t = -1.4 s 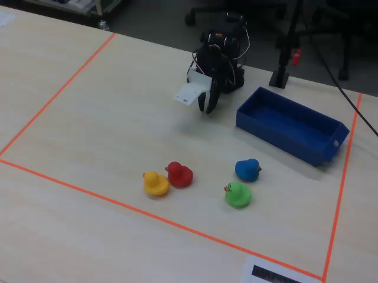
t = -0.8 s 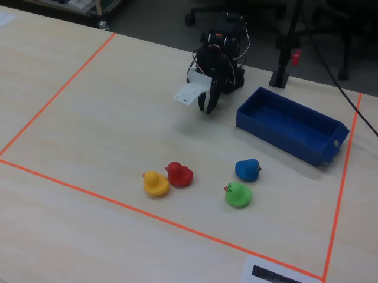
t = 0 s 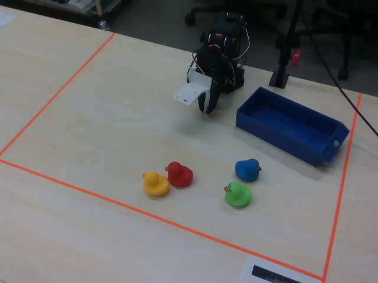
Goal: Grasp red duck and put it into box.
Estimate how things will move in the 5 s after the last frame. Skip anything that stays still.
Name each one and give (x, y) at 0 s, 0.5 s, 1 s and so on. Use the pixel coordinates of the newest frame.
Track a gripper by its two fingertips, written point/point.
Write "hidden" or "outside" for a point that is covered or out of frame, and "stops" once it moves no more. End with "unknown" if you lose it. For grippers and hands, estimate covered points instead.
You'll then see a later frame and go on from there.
red duck: (180, 175) (180, 175) (180, 175) (180, 175) (180, 175) (179, 175) (177, 174) (180, 150) (271, 104) (283, 118) (280, 125)
black gripper: (202, 111)/(208, 114) (202, 111)/(209, 114) (204, 112)/(210, 114) (191, 127)/(203, 133) (179, 142)/(196, 151) (168, 156)/(189, 168) (165, 167)/(181, 175) (170, 146)/(179, 154) (261, 104)/(272, 108) (276, 114)/(294, 116) (230, 112)/(246, 118)

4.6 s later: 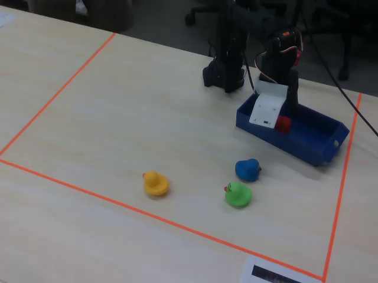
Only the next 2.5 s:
black gripper: (274, 119)/(294, 120) (218, 117)/(231, 121) (188, 126)/(192, 127) (197, 118)/(202, 118) (199, 115)/(204, 116) (201, 112)/(207, 115)

